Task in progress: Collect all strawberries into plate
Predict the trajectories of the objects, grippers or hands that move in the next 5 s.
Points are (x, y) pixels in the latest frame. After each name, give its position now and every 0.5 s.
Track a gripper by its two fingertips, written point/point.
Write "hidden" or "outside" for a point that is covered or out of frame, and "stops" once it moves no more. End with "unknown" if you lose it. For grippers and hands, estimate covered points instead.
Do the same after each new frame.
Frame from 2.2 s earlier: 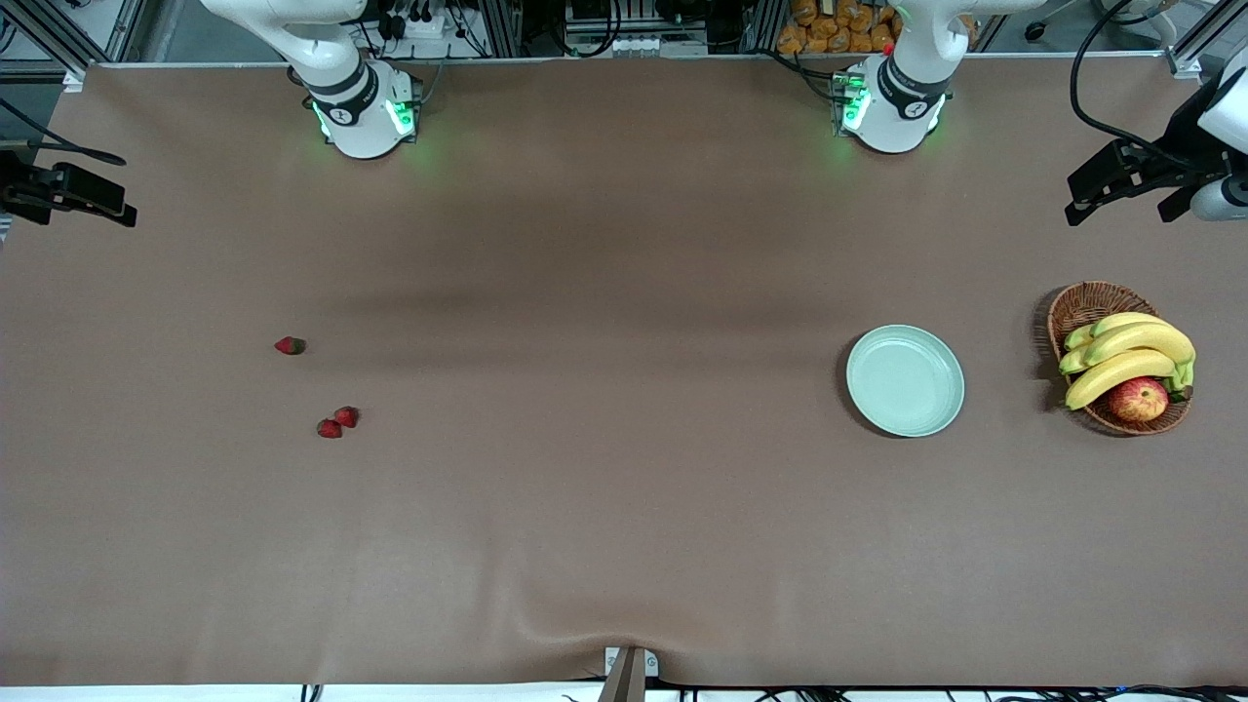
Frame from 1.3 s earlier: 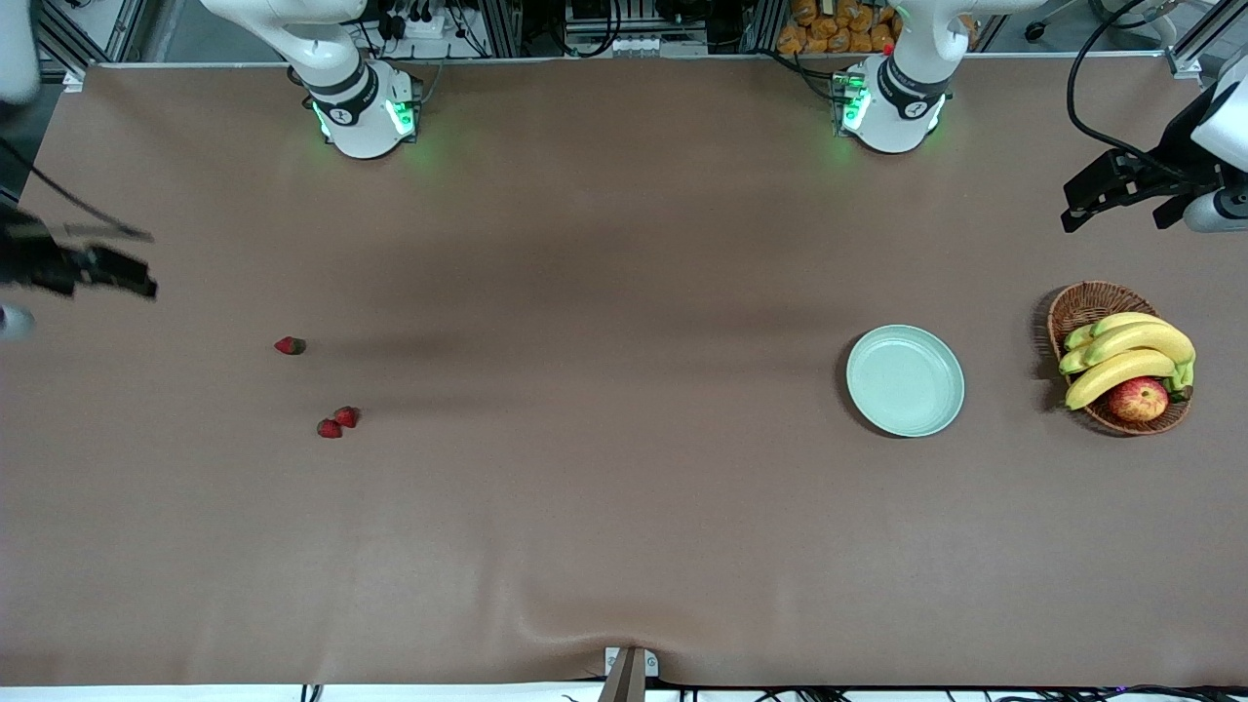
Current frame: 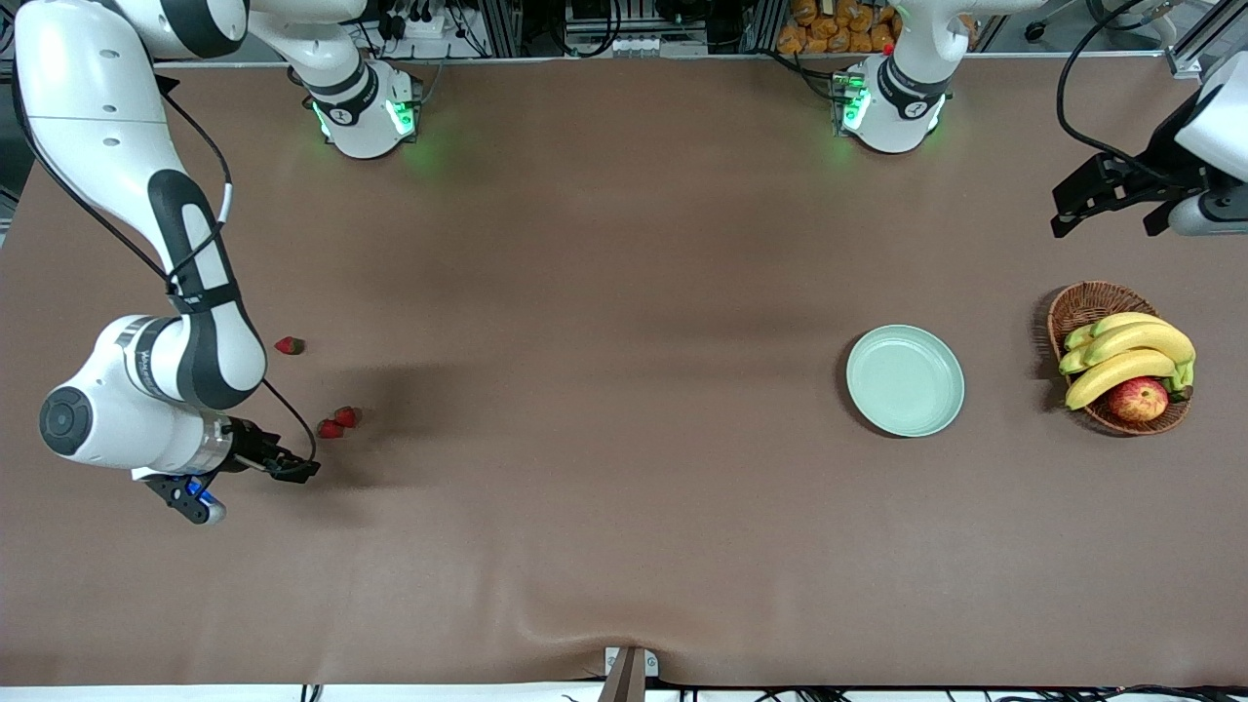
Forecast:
red strawberry: (330, 429) (330, 429) (330, 429) (330, 429) (330, 434) (331, 465) hidden hidden hidden (700, 361) (700, 361)
robot's left gripper: (1056, 233)/(1142, 230) (1036, 236)/(1121, 236) (1037, 236)/(1122, 236) (1038, 237)/(1123, 235) (1039, 237)/(1124, 235) (1031, 236)/(1114, 235) (1008, 243)/(1089, 244) (919, 276)/(994, 279) (842, 329)/(910, 328) (807, 353)/(868, 348) (755, 361)/(810, 347)
robot's right gripper: (277, 442)/(314, 468) (299, 428)/(330, 457) (309, 419)/(336, 446) (318, 417)/(337, 435) (319, 424)/(331, 436) (316, 462)/(331, 472) (513, 418)/(529, 424) (645, 379)/(662, 382) (693, 348)/(712, 349) (648, 379)/(692, 386) (488, 422)/(530, 440)

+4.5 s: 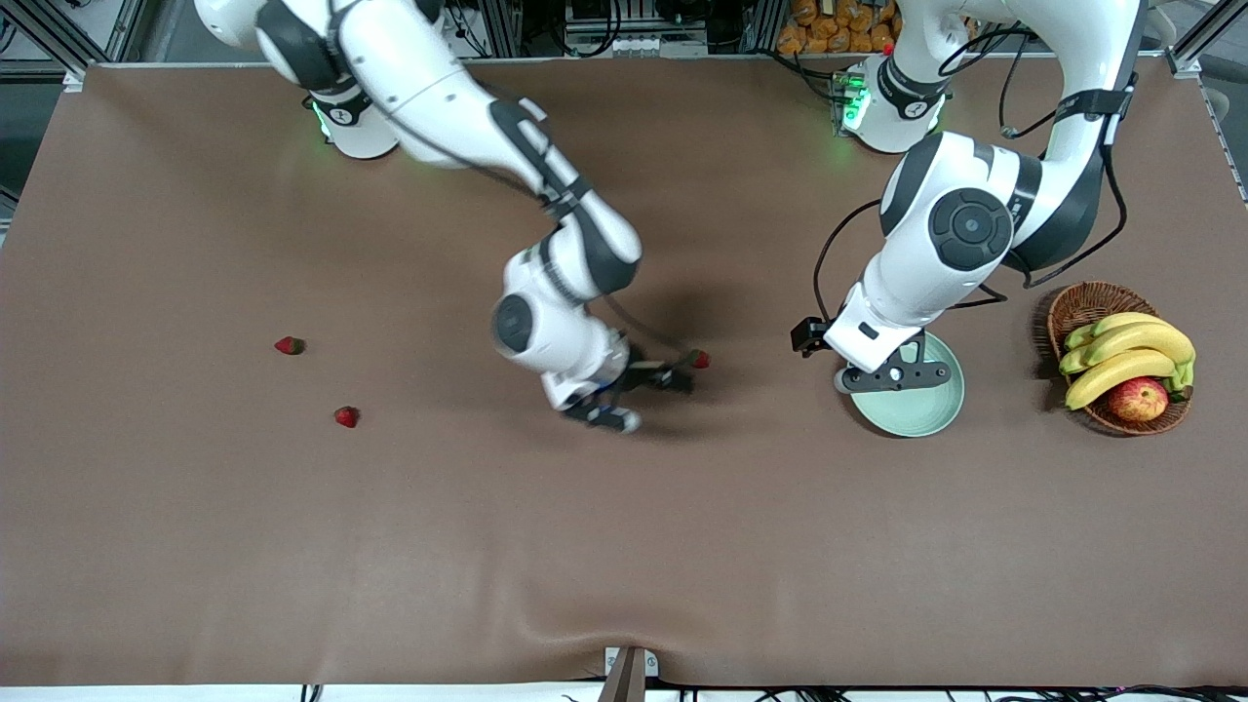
red strawberry: (345, 415) (345, 415) (345, 415) hidden hidden hidden (498, 431) (648, 384) (686, 369) hidden hidden
robot's left gripper: (807, 353)/(868, 348) (754, 361)/(809, 347) (714, 371)/(758, 345) (695, 371)/(730, 342) (691, 367)/(721, 341) (700, 368)/(713, 357) (767, 371)/(782, 360) (870, 367)/(888, 359) (894, 383)/(914, 378) (843, 386)/(893, 371) (741, 384)/(788, 362)
robot's right gripper: (646, 380)/(690, 388) (486, 423)/(528, 441) (343, 435)/(393, 446) (310, 422)/(359, 423) (330, 414)/(363, 413) (342, 430)/(358, 428) (492, 428)/(506, 429) (644, 382)/(658, 385) (683, 357)/(699, 361) (630, 390)/(669, 405) (405, 404)/(445, 422)

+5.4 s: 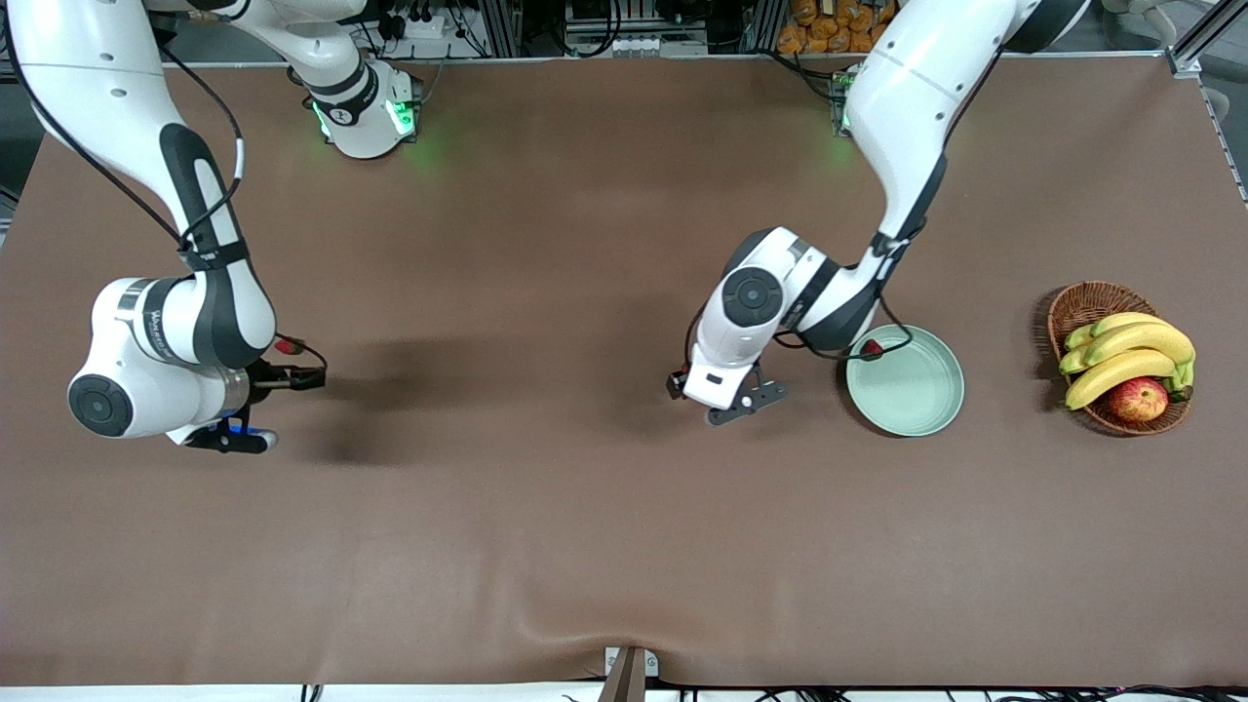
red strawberry: (289, 345) (289, 345) (289, 345) (289, 349) hidden hidden hidden (681, 384) (681, 384) hidden hidden
robot's left gripper: (686, 394)/(726, 377) (673, 385)/(709, 371) (685, 381)/(700, 375) (770, 385)/(786, 380) (871, 385)/(889, 383) (908, 394)/(930, 392) (893, 392)/(952, 388) (837, 378)/(893, 370) (773, 382)/(826, 370) (686, 403)/(734, 385) (658, 398)/(703, 383)
robot's right gripper: (270, 367)/(321, 372) (252, 353)/(301, 353) (262, 350)/(309, 348) (271, 346)/(298, 345) (300, 375)/(320, 375) (502, 395)/(521, 402) (626, 384)/(641, 393) (649, 378)/(676, 394) (528, 408)/(565, 435) (318, 394)/(374, 410) (159, 362)/(220, 364)

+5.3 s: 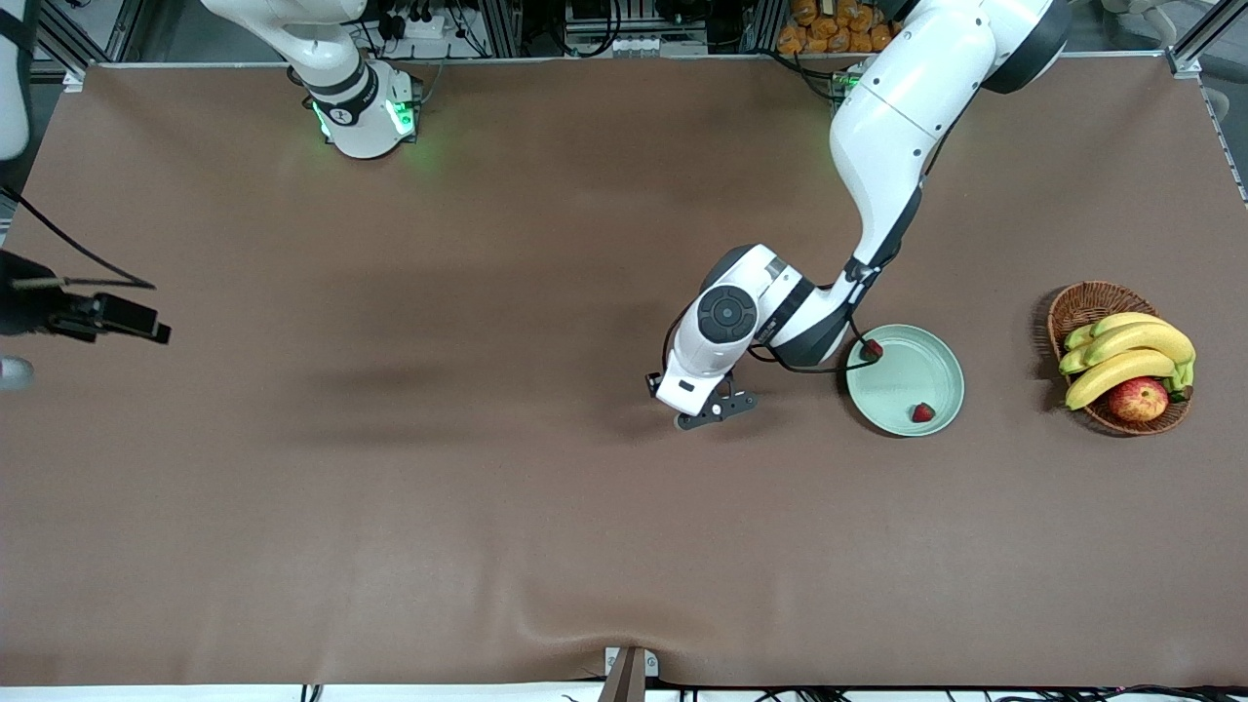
robot's left gripper: (664, 393)/(700, 381) (678, 386)/(693, 381) (742, 392)/(760, 387) (837, 376)/(856, 373) (881, 360)/(900, 358) (903, 377)/(934, 375) (921, 385)/(984, 375) (984, 359)/(1060, 344) (1049, 287)/(1130, 266) (1044, 273)/(1126, 255) (1078, 244)/(1162, 234)
robot's right gripper: (99, 335)/(166, 336) (51, 283)/(126, 287) (54, 272)/(129, 276) (62, 287)/(136, 290) (64, 290)/(138, 292) (67, 276)/(138, 277) (45, 269)/(121, 272) stops

